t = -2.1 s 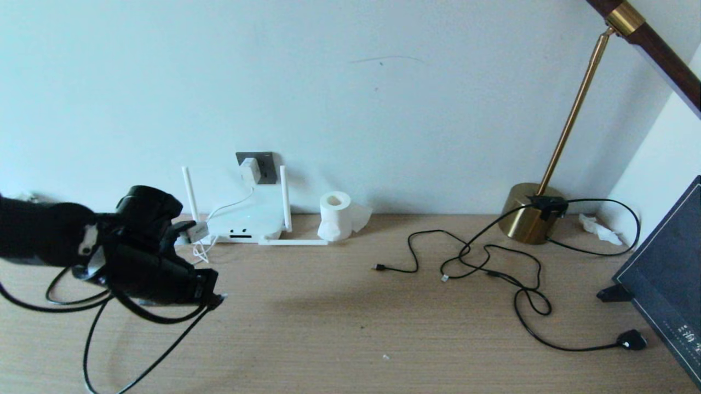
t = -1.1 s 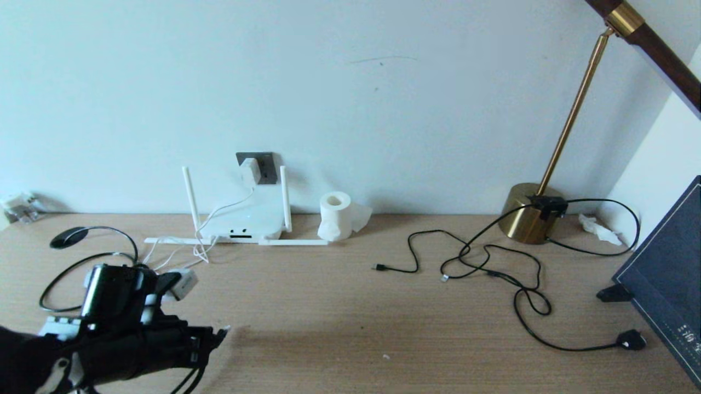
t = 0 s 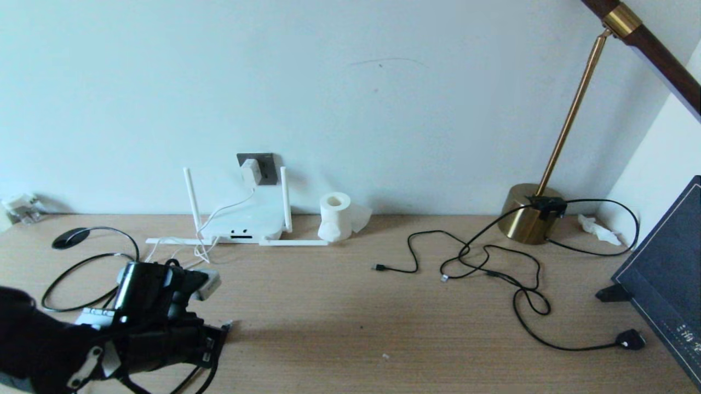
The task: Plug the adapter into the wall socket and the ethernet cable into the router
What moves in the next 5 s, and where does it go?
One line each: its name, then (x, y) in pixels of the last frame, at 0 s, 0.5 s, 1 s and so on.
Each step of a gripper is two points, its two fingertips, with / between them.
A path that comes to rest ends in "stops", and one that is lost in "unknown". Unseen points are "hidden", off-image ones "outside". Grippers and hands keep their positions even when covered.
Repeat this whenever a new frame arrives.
black ethernet cable: (118, 333) (118, 334) (118, 334) (118, 335) (117, 336) (116, 337) (116, 334) (120, 326) (122, 308) (122, 298) (122, 293)
robot's left gripper: (210, 343)/(213, 344) (208, 336)/(210, 336) (209, 341)/(211, 342) (209, 341)/(212, 341) (195, 322)/(198, 323) (205, 344)/(207, 345) (204, 343)/(206, 344) (203, 302)/(206, 302) (216, 271)/(218, 271) (222, 264)/(224, 264) (222, 258)/(224, 258)

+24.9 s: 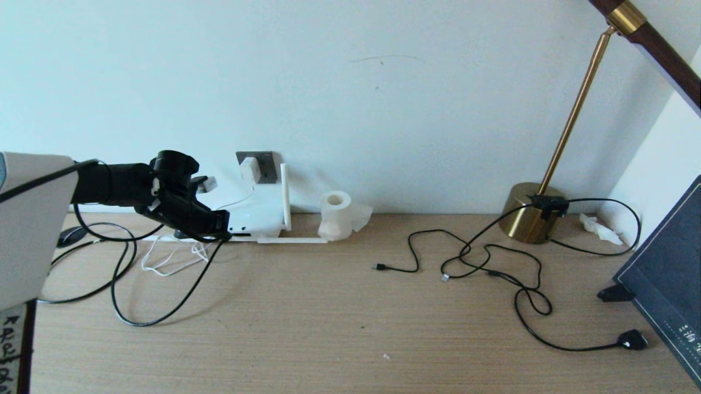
robot's left gripper: (227, 232)/(229, 232) (227, 228)/(229, 228) (228, 230)/(229, 230) (228, 233)/(229, 233) (228, 247)/(229, 247) (198, 286)/(200, 286) (192, 313)/(194, 313) (182, 280)/(209, 285) (196, 268)/(231, 277) (196, 273)/(233, 285) (213, 288)/(216, 289)

